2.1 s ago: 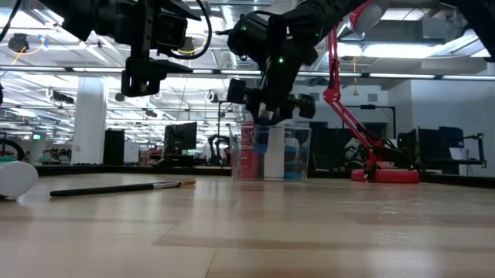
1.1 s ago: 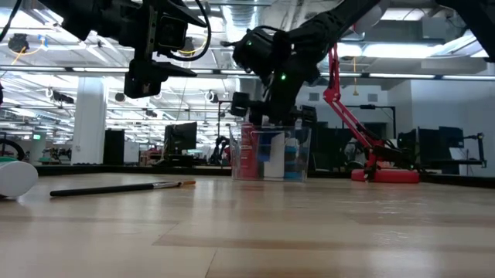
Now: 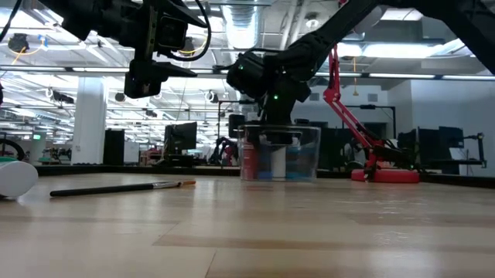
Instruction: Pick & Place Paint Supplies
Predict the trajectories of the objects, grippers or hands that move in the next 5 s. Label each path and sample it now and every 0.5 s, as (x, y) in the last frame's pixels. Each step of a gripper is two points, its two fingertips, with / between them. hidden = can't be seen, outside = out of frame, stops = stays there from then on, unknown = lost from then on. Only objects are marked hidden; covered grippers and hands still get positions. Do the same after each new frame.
robot's left gripper: (196, 74)/(205, 29) (196, 74)/(206, 30) (196, 75)/(206, 30) (196, 75)/(206, 30) (196, 75)/(206, 30) (197, 75)/(206, 30) (197, 75)/(206, 31) (197, 75)/(207, 31) (198, 75)/(207, 31) (198, 76)/(207, 32) (183, 61)/(186, 8)
robot's right gripper: (256, 150)/(268, 151) (254, 151)/(269, 152) (249, 152)/(269, 154) (245, 150)/(268, 154) (241, 150)/(264, 154) (244, 148)/(267, 152) (242, 142)/(265, 148) (250, 106)/(272, 113) (249, 63)/(269, 75) (238, 34)/(256, 58) outside/(252, 34)

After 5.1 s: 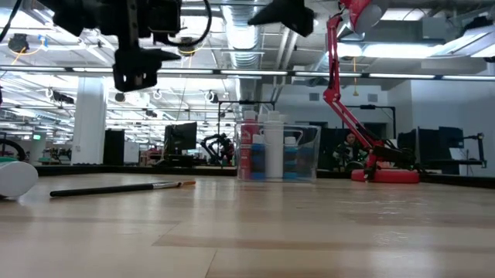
robot's left gripper: (177, 56)/outside outside outside outside (112, 78)/(119, 49) (82, 73)/(88, 39) (79, 65)/(87, 28) (87, 66)/(95, 30) stops
robot's right gripper: outside/(249, 25) outside outside/(247, 10) outside/(244, 24) (211, 47)/(203, 63) (177, 131)/(169, 132) (191, 160)/(184, 159) (197, 167)/(184, 159) (196, 165)/(185, 158) (185, 159)/(177, 153) (182, 157)/(174, 153)

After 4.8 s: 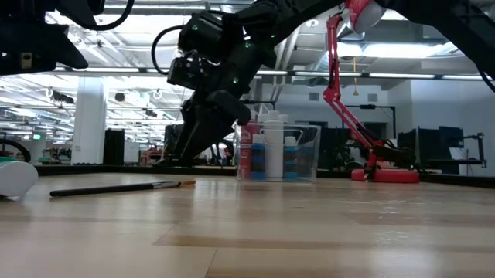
black brush with silver ferrule: (118, 189) (118, 189) (118, 189) (118, 189) (118, 189) (118, 189) (120, 189) (126, 190) (148, 194) (167, 198) (168, 198)
robot's left gripper: (86, 65)/(93, 29) (86, 65)/(93, 29) (81, 63)/(88, 25) (86, 65)/(91, 29) (90, 74)/(101, 40) (126, 114)/(142, 94) (127, 163)/(140, 155) (141, 190)/(154, 184) (150, 158)/(160, 146) (143, 123)/(153, 110) (132, 122)/(141, 108)
robot's right gripper: (182, 157)/(175, 153) (196, 167)/(182, 159) (186, 156)/(177, 147) (188, 157)/(179, 150) (198, 139)/(191, 137) (199, 138)/(194, 136) (199, 137)/(189, 135) (202, 138)/(194, 137) (228, 144)/(215, 146) (194, 137)/(185, 136) (198, 185)/(189, 180)

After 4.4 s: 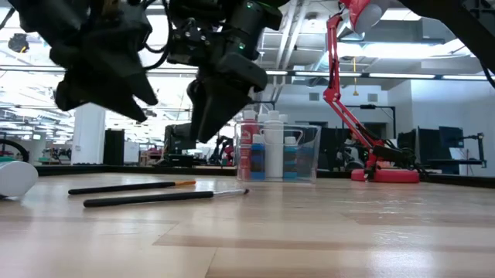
paintbrush with orange bristles: (132, 187) (133, 187) (134, 187) (135, 187) (132, 187) (126, 186) (139, 184) (152, 185) (158, 177) (149, 165) (148, 162)
robot's left gripper: (148, 121)/(158, 107) (133, 122)/(142, 108) (130, 123)/(139, 108) (120, 122)/(128, 107) (120, 122)/(128, 106) (117, 122)/(125, 106) (117, 122)/(125, 106) (89, 153)/(92, 146) (102, 163)/(103, 157) (126, 159)/(125, 152) (115, 172)/(113, 167)
robot's right gripper: (202, 140)/(192, 139) (201, 187)/(192, 182) (175, 155)/(172, 151) (191, 178)/(186, 174) (199, 194)/(192, 189) (198, 195)/(196, 193) (204, 197)/(204, 197) (227, 200)/(227, 200) (225, 179)/(225, 179) (208, 157)/(208, 157) (211, 157)/(211, 157)

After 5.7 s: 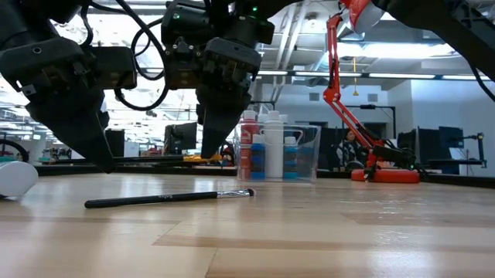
paintbrush with orange bristles: (140, 160) (130, 160) (122, 161) (121, 148) (138, 113) (152, 69) (164, 15) hidden hidden hidden (203, 1)
robot's left gripper: (115, 171)/(114, 168) (106, 172)/(105, 171) (99, 172)/(99, 172) (106, 165)/(106, 164) (135, 127)/(135, 126) (143, 101)/(143, 100) (157, 32)/(157, 31) outside outside outside (204, 4)/(204, 3)
robot's right gripper: (205, 155)/(205, 155) (201, 152)/(201, 152) (203, 148)/(202, 153) (198, 83)/(200, 104) outside/(192, 18) outside/(221, 4) outside outside outside outside outside

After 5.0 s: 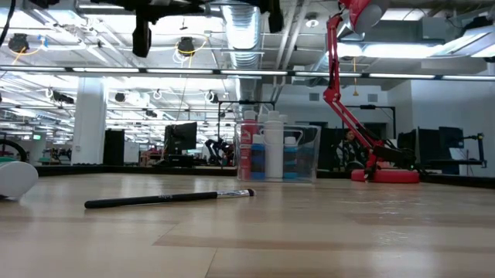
robot's left gripper: (204, 4)/(204, 3) (204, 6)/(204, 5) (204, 5)/(204, 4) (204, 1)/outside outside outside (199, 1)/outside (209, 26)/(213, 1) (228, 24)/outside (230, 22)/outside (234, 10)/outside
robot's right gripper: outside outside/(216, 6) outside outside outside outside outside outside outside outside outside

